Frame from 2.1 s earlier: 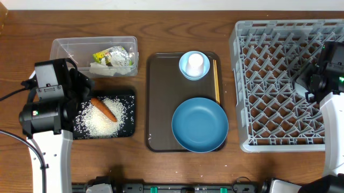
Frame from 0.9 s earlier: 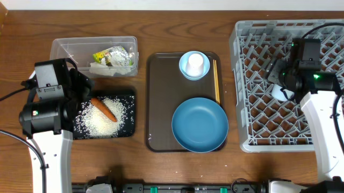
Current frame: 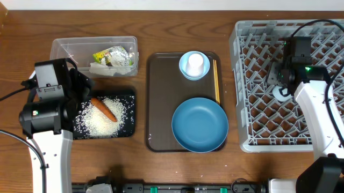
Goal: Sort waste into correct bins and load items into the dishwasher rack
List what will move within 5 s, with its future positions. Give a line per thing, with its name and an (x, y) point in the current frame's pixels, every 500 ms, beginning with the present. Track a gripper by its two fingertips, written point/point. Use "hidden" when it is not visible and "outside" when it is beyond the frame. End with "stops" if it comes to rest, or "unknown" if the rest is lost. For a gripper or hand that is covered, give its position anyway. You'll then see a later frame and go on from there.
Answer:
light blue cup: (284, 90) (286, 90) (287, 86) (262, 73) (258, 85) (262, 87) (264, 87) (259, 81) (256, 84) stops
right gripper: (267, 82)/(272, 64) (268, 93)/(274, 74) (270, 86)/(276, 69) (256, 75)/(257, 65) (253, 85)/(255, 77) (260, 87)/(259, 80) (263, 87)/(263, 81) (259, 82)/(259, 76) (256, 85)/(257, 80) (255, 89)/(257, 82) (250, 92)/(254, 79)

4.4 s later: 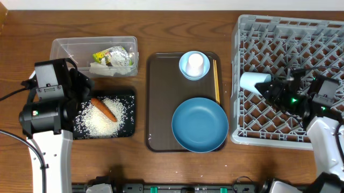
light blue cup: (255, 83) (254, 83) (253, 83) (253, 83) (253, 82) (263, 81) (275, 81) (288, 82) (295, 83) (296, 84) (297, 85)
right gripper: (256, 88)/(258, 83) (251, 91)/(254, 80) (247, 94)/(251, 76) (234, 93)/(227, 66) (237, 92)/(232, 72) (249, 91)/(248, 75) (259, 90)/(260, 75) (269, 89)/(272, 74) (273, 88)/(278, 73) (282, 88)/(285, 75) (291, 87)/(293, 76)

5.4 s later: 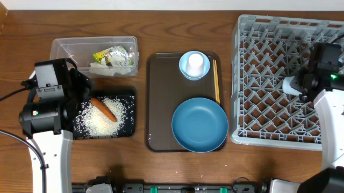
light blue cup: (297, 86) (298, 85) (300, 86) (300, 86) (300, 86) (300, 86) (300, 86) (298, 86) (296, 86) (296, 86) (305, 79)
right gripper: (290, 86)/(297, 76) (292, 86)/(298, 75) (296, 87)/(304, 76) (298, 89)/(305, 77) (298, 91)/(304, 78) (299, 90)/(306, 77) (301, 88)/(308, 75) (294, 92)/(300, 77) (295, 95)/(303, 79) (293, 96)/(301, 79) (290, 97)/(298, 80)

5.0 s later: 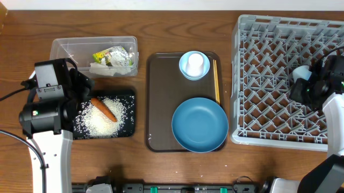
light blue cup: (305, 79) (309, 82) (309, 82) (309, 82) (309, 82) (310, 88) (311, 99) (312, 109) (312, 109) (312, 109) (309, 102)
right gripper: (290, 97)/(298, 80) (295, 96)/(304, 78) (299, 92)/(311, 75) (302, 89)/(316, 74) (303, 85)/(316, 71) (304, 88)/(317, 73) (305, 95)/(318, 81) (305, 102)/(319, 90) (302, 107)/(318, 96) (299, 107)/(317, 97) (294, 102)/(310, 95)

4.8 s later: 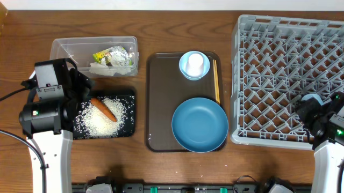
light blue cup: (313, 108) (303, 92) (291, 78) (271, 79) (270, 80) (277, 82) (282, 85) (281, 89) (284, 94) (290, 100) (297, 106)
right gripper: (296, 107)/(313, 99) (291, 94)/(305, 89) (283, 83)/(295, 81) (265, 83)/(277, 81) (263, 86)/(275, 86) (269, 88)/(282, 88) (273, 92)/(286, 92) (272, 96)/(285, 96) (274, 100)/(288, 100) (280, 104)/(294, 102) (285, 108)/(301, 104)

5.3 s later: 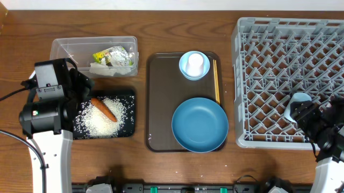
right gripper: (291, 106)/(307, 101) (291, 115)/(304, 103) (281, 106)/(290, 92) (280, 94)/(285, 79) (291, 93)/(299, 80) (288, 94)/(296, 78) (285, 101)/(293, 86) (283, 111)/(289, 95) (251, 111)/(248, 94) (232, 107)/(223, 84) (191, 114)/(185, 96)

